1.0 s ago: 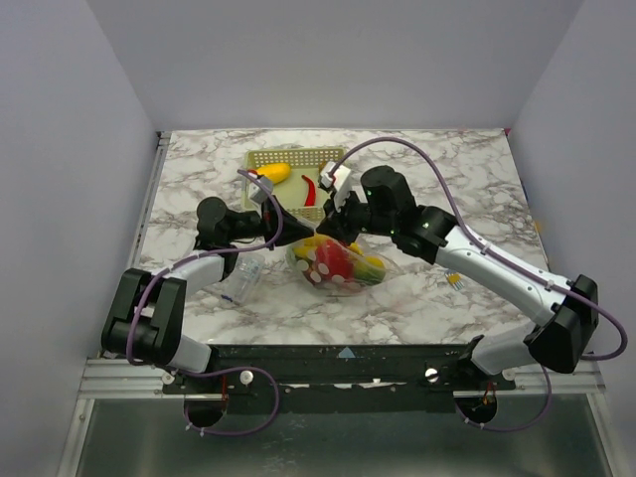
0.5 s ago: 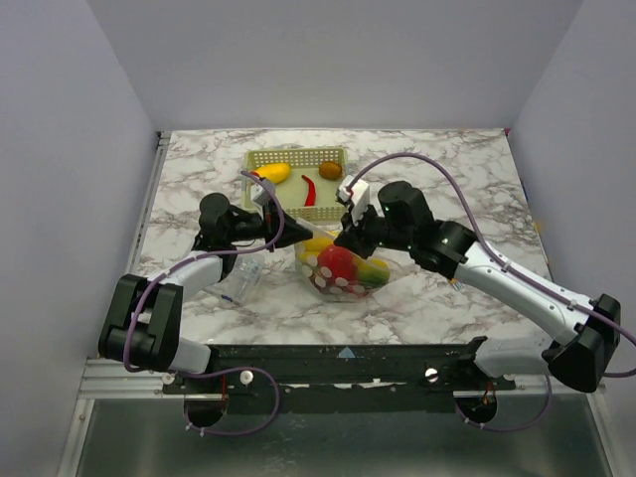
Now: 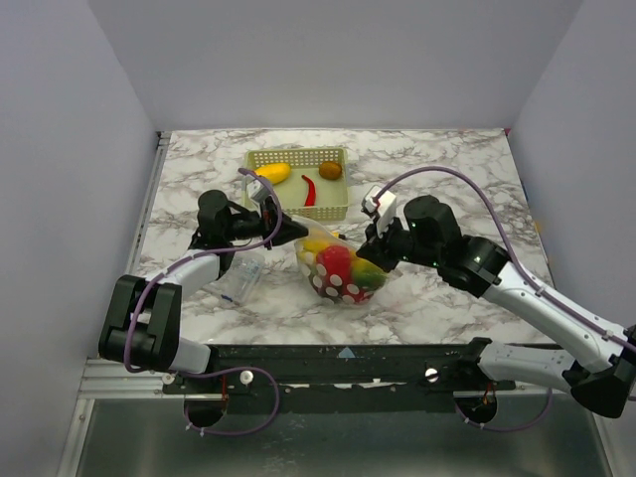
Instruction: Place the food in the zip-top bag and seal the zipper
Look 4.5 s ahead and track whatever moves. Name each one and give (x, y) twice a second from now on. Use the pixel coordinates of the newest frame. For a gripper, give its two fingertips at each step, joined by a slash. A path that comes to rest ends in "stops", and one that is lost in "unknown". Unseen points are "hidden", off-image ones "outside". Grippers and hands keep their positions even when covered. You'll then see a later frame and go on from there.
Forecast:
clear zip-top bag of toy food: (340, 264) (336, 262) (334, 261) (343, 265) (371, 274) (400, 273) (401, 265) stops
robot's left gripper: (307, 229)/(307, 229) (303, 225)/(303, 225) (302, 224)/(302, 224) (320, 231)/(320, 231) (364, 232)/(364, 233) (402, 229)/(403, 230) (393, 212)/(404, 218) (354, 199)/(373, 213) (245, 158)/(284, 187) (169, 165)/(219, 190)
robot's right gripper: (359, 250)/(359, 250) (377, 257)/(377, 257) (385, 258)/(385, 258) (380, 260)/(399, 246) (408, 246)/(432, 235) (415, 244)/(440, 237) (413, 238)/(441, 235) (416, 221)/(450, 219) (458, 194)/(493, 192) (527, 180)/(553, 181)

